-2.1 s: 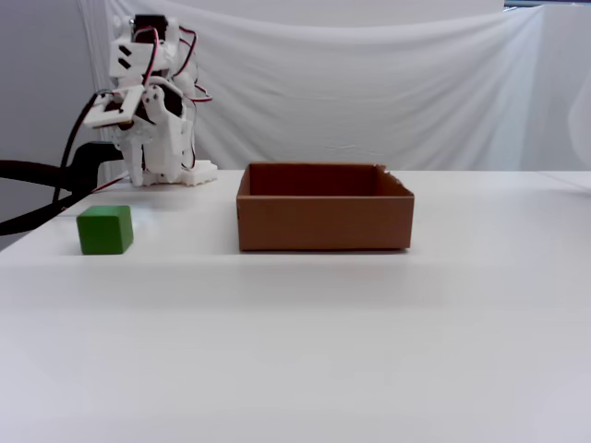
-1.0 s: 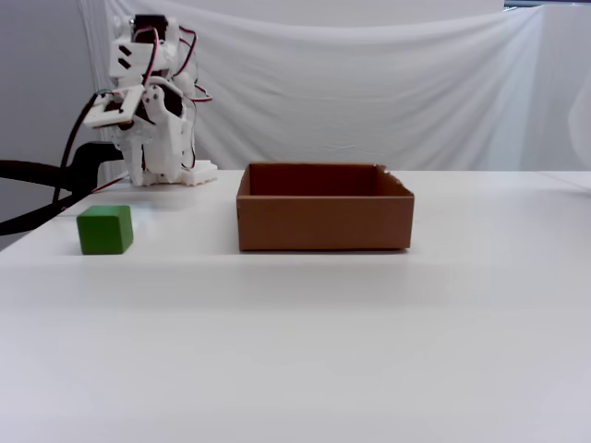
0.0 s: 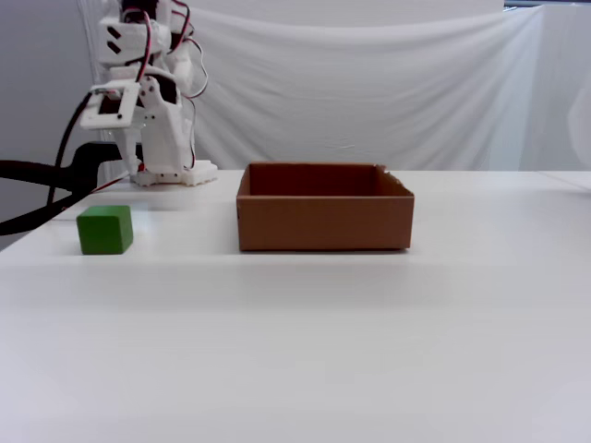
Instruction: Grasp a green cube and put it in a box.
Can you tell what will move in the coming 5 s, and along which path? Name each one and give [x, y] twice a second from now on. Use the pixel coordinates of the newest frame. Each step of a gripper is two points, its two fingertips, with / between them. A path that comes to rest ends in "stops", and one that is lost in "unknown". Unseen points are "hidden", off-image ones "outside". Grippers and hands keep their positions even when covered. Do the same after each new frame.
green cube: [105, 230] [105, 230] [105, 230] [105, 230] [105, 230] [105, 230] [106, 229] [129, 189] [191, 179] [266, 186] [331, 192]
white gripper: [133, 174]/[180, 173] [97, 161]/[157, 161] [70, 182]/[141, 183] [67, 212]/[137, 213] [74, 230]/[138, 232] [79, 234]/[131, 237] [81, 234]/[130, 237] [104, 194]/[154, 197] [168, 186]/[216, 188] [245, 194]/[290, 194] [309, 196]/[351, 196]

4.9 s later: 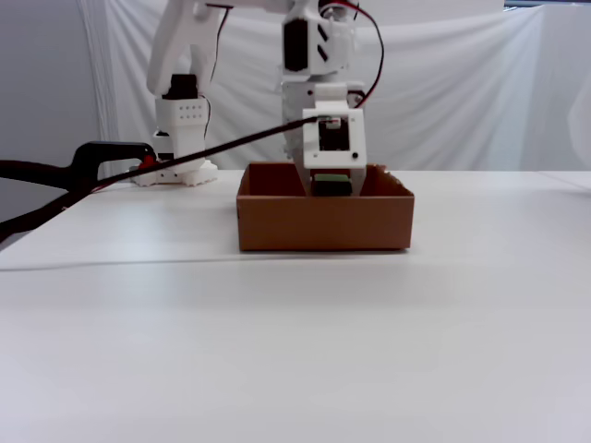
white gripper: [312, 200]/[354, 200] [285, 171]/[335, 171] [259, 141]/[316, 141] [229, 122]/[291, 122] [185, 144]/[241, 144] [142, 166]/[190, 167] [141, 181]/[184, 180] [142, 186]/[183, 185] [148, 186]/[189, 184] stops

